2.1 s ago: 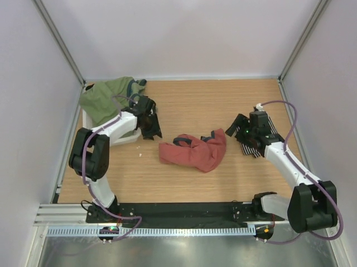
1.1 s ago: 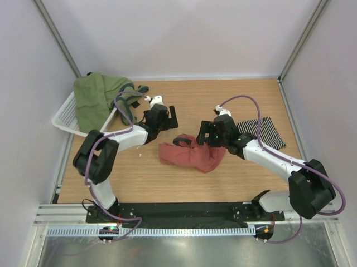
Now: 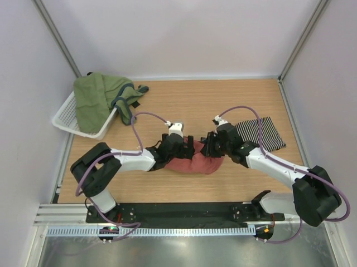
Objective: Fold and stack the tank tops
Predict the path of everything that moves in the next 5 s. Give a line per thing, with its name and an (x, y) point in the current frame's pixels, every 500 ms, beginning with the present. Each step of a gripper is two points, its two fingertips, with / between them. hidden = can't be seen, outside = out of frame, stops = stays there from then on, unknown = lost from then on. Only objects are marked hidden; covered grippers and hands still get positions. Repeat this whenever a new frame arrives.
red tank top with navy trim: (195, 156) (194, 160) (194, 163) (191, 162) (186, 159) (186, 151) (185, 119) (178, 125) (171, 148) stops
robot's left gripper: (176, 147)/(194, 149) (180, 157)/(181, 157) (168, 157)/(168, 157) (140, 142)/(142, 142) (134, 150)/(155, 147) (152, 149)/(164, 148) (149, 100)/(149, 100) (124, 149)/(140, 140) (121, 150)/(139, 140) (129, 147)/(146, 138) (129, 146)/(146, 137)
robot's right gripper: (201, 152)/(204, 152) (205, 161)/(205, 161) (220, 170)/(220, 170) (221, 165)/(221, 165) (220, 167)/(220, 167) (219, 167)/(219, 167) (217, 112)/(217, 112) (216, 148)/(224, 150) (218, 145)/(231, 148) (235, 139)/(245, 145) (254, 135)/(260, 145)

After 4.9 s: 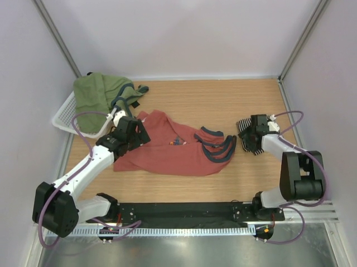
green tank top: (104, 100) (104, 100) (104, 100) (92, 95) stops
folded black and white striped tank top: (261, 135) (272, 130) stops
robot's left gripper: (129, 146)/(147, 137) (127, 142)/(143, 132) (128, 118)/(142, 111) (124, 109)/(136, 101) (138, 114)/(153, 109) (135, 116)/(150, 112) (130, 117)/(145, 113) (134, 113)/(144, 110) (134, 114)/(135, 114) (130, 107)/(131, 107) (130, 108)/(130, 108)
robot's right gripper: (242, 138)/(249, 147) (249, 132)/(258, 142) (231, 124)/(242, 130) (202, 136)/(212, 137) (208, 141)/(208, 141) (232, 130)/(232, 130) (218, 127)/(227, 129) (207, 133)/(215, 134) (200, 141)/(211, 141) (203, 133)/(203, 133) (199, 123)/(207, 125)

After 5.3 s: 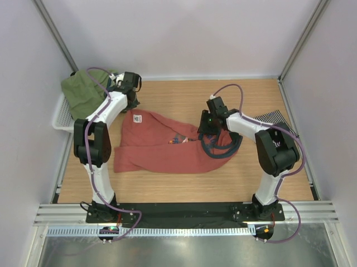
red tank top with navy trim: (172, 146) (172, 146) (173, 145) (177, 129) (182, 96) (172, 140) (176, 148) (176, 148) stops
robot's left gripper: (130, 108)/(130, 108) (130, 108)/(130, 108) (130, 108)/(130, 108) (129, 98)/(130, 98) (114, 78)/(114, 78) (80, 95)/(80, 95) (126, 91)/(126, 90) (124, 99)/(139, 90) (130, 132)/(144, 124) (132, 154)/(147, 146) (128, 154)/(144, 146)
robot's right gripper: (198, 132)/(204, 133) (196, 136)/(203, 137) (197, 137)/(201, 138) (204, 102)/(204, 102) (222, 78)/(222, 78) (243, 102)/(243, 102) (217, 93)/(217, 93) (221, 98)/(230, 102) (229, 131)/(241, 135) (240, 125)/(240, 125) (243, 117)/(255, 123)

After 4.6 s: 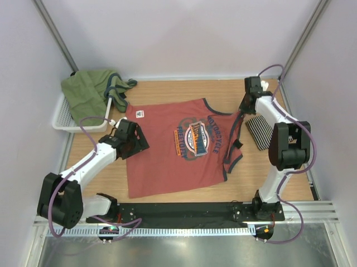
red tank top with navy trim: (178, 147) (179, 147) (180, 146) (180, 146) (180, 146) (180, 146) (180, 146) (180, 146) (180, 146) (180, 143) (182, 137)
robot's left gripper: (132, 154)/(147, 146) (127, 155)/(142, 147) (120, 171)/(133, 160) (121, 178)/(134, 167) (121, 182)/(133, 171) (119, 190)/(131, 178) (120, 191)/(132, 180) (127, 195)/(133, 189) (134, 196)/(134, 196) (135, 178)/(135, 178) (130, 162)/(130, 162)
robot's right gripper: (244, 112)/(245, 112) (242, 127)/(252, 132) (222, 152)/(234, 154) (229, 157)/(229, 157) (249, 143)/(261, 152) (225, 163)/(233, 168) (223, 180)/(225, 181) (220, 173)/(220, 173) (219, 172)/(219, 172) (220, 167)/(220, 167) (215, 148)/(215, 148)

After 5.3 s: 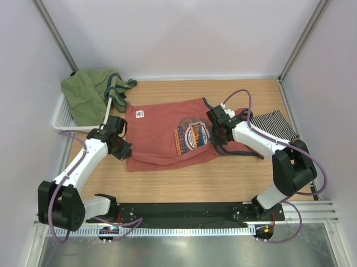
red tank top with navy trim: (183, 135) (183, 134) (183, 133) (183, 133) (183, 133) (183, 133) (183, 133) (181, 133) (180, 133) (172, 135) (172, 135)
robot's left gripper: (129, 155)/(129, 155) (129, 148)/(129, 148) (127, 145)/(127, 144) (125, 145)/(125, 145) (126, 145)/(127, 143) (117, 142)/(124, 129) (122, 164)/(130, 153) (127, 168)/(133, 158) (124, 161)/(124, 161) (110, 164)/(110, 164) (110, 163)/(110, 163)
robot's right gripper: (214, 143)/(214, 143) (215, 135)/(215, 135) (214, 132)/(214, 132) (211, 129)/(211, 129) (210, 128)/(212, 129) (209, 123)/(222, 127) (211, 142)/(223, 147) (208, 145)/(218, 149) (209, 144)/(222, 149) (221, 146)/(237, 152) (233, 143)/(244, 147)

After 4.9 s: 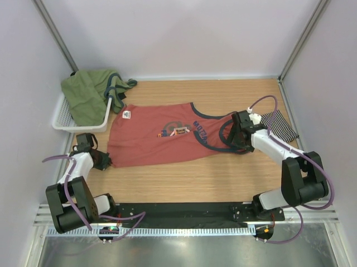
robot's left gripper: (110, 164)/(110, 163) (110, 164)/(110, 163) (110, 163)/(110, 163) (110, 163)/(110, 163) (110, 163)/(110, 163) (110, 163)/(110, 163) (109, 160)/(109, 160) (111, 163)/(112, 162) (102, 162)/(109, 147) (107, 147)/(112, 138) (116, 144)/(118, 140)
robot's right gripper: (232, 142)/(246, 148) (236, 147)/(240, 148) (236, 143)/(249, 148) (244, 147)/(254, 151) (249, 150)/(249, 150) (255, 147)/(255, 147) (263, 146)/(263, 146) (256, 146)/(262, 150) (254, 134)/(261, 139) (224, 129)/(232, 132) (200, 140)/(207, 141)

